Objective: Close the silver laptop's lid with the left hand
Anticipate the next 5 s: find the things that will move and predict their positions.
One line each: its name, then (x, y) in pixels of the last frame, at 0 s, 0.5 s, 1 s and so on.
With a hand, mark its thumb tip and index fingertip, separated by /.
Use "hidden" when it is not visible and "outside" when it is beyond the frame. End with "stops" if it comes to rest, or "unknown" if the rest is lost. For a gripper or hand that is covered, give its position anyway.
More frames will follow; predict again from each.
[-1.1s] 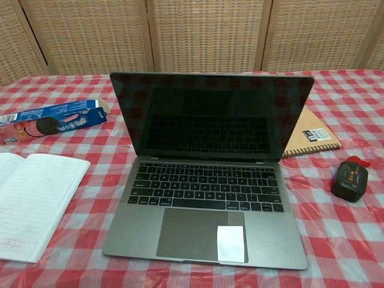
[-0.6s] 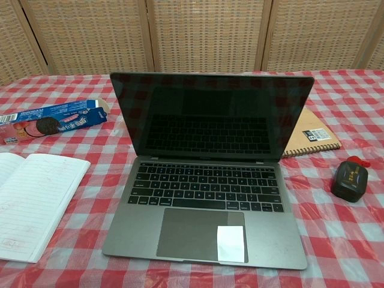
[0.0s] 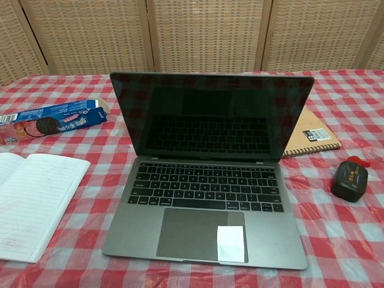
silver laptop: (208, 171) (208, 171) (208, 171) (208, 171) (208, 171) (208, 172) (208, 183) (208, 198) (206, 212) stops
left robot hand: outside (0, 33)/(16, 15) (57, 35)/(123, 28) (114, 24)/(170, 26) (149, 31)/(197, 45) (172, 42)/(205, 71) (175, 61)/(198, 100) (173, 86)/(191, 133) (165, 132)/(180, 175) (166, 168)/(176, 210) (162, 194)/(170, 233)

